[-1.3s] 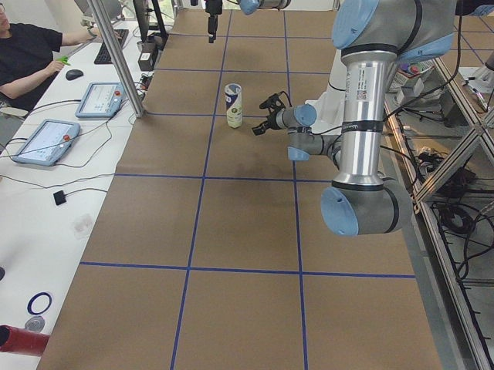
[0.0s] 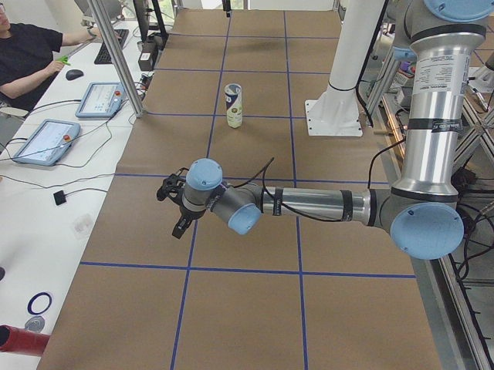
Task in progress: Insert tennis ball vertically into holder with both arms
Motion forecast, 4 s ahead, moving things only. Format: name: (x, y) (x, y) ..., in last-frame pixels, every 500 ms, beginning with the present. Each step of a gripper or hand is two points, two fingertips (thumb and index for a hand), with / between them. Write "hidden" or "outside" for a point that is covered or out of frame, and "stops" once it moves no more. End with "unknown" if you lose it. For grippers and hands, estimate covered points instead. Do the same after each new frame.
hand on the right: (99, 36)/(103, 32) (99, 36)/(103, 32) (99, 36)/(103, 32) (99, 36)/(103, 32) (99, 36)/(103, 32) (98, 36)/(103, 32) (72, 19)/(76, 14) (45, 6)/(50, 1) (29, 5)/(33, 0)
robot's left gripper: (180, 234)/(194, 213) (179, 252)/(192, 230) (189, 250)/(201, 226) (202, 262)/(212, 235) (216, 269)/(224, 241) stops
robot's right gripper: (230, 19)/(227, 13) (235, 18)/(232, 11) (236, 13)/(235, 8) (242, 12)/(241, 7) (247, 12)/(247, 7) (247, 7)/(247, 2) stops

